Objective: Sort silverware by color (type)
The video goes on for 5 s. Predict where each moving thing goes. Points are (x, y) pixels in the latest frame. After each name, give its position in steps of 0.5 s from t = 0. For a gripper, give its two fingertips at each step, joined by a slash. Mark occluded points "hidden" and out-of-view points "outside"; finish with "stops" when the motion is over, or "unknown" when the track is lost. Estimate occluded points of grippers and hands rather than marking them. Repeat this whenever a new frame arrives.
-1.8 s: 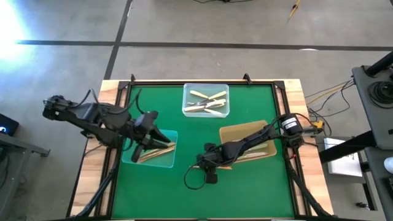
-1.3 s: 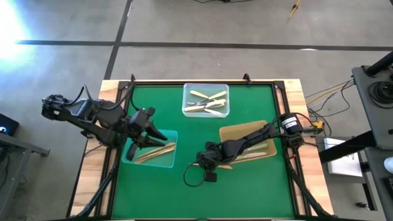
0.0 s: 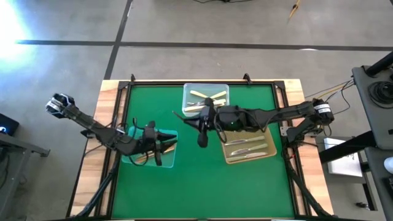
gold knife: (185, 121) (185, 117) (184, 113) (184, 109) (186, 109) (189, 108) (191, 108) (195, 120) (198, 133) (202, 145) (202, 145)
robot's left gripper: (177, 136)/(177, 140) (180, 120)/(182, 123) (186, 115)/(189, 119) (187, 112)/(192, 119) (186, 106)/(192, 112) (189, 107)/(191, 109) (185, 111)/(185, 111) (170, 125)/(170, 125) (178, 136)/(179, 140) (194, 144)/(192, 151) (201, 147)/(199, 152)
robot's right gripper: (187, 121)/(187, 121) (183, 115)/(183, 115) (184, 108)/(185, 107) (185, 107)/(185, 107) (185, 107)/(185, 107) (184, 108)/(184, 108) (191, 106)/(191, 106) (215, 107)/(215, 107) (225, 115)/(225, 115) (231, 122)/(234, 116) (242, 125)/(245, 120)

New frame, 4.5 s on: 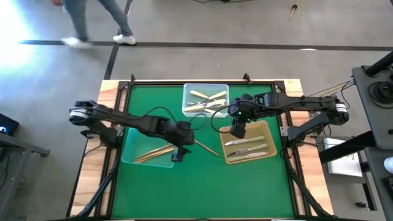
gold knife: (202, 145) (202, 145) (202, 145) (203, 142) (201, 142) (198, 141) (182, 135) (161, 142) (154, 147) stops
robot's left gripper: (194, 144)/(192, 151) (201, 147)/(199, 152) (204, 141)/(202, 146) (205, 142)/(203, 147) (204, 143)/(204, 144) (203, 141)/(203, 141) (192, 132)/(192, 132) (161, 143)/(161, 143) (157, 144)/(158, 145) (165, 138)/(165, 141) (152, 120)/(152, 122)
robot's right gripper: (231, 122)/(234, 116) (242, 125)/(245, 120) (242, 125)/(245, 120) (242, 125)/(245, 120) (242, 125)/(245, 120) (242, 125)/(245, 120) (242, 124)/(245, 120) (242, 124)/(245, 120) (243, 124)/(246, 119) (243, 125)/(245, 121) (240, 125)/(241, 121)

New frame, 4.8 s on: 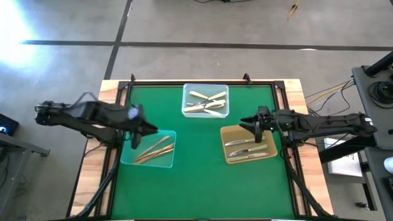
robot's left gripper: (160, 130)/(160, 132) (146, 120)/(146, 121) (155, 129)/(154, 130) (157, 132)/(157, 134) (155, 131)/(155, 132) stops
robot's right gripper: (239, 124)/(240, 120) (240, 127)/(241, 123) (241, 123)/(242, 120) (241, 124)/(242, 121) (243, 123)/(245, 120) (249, 120)/(249, 117) stops

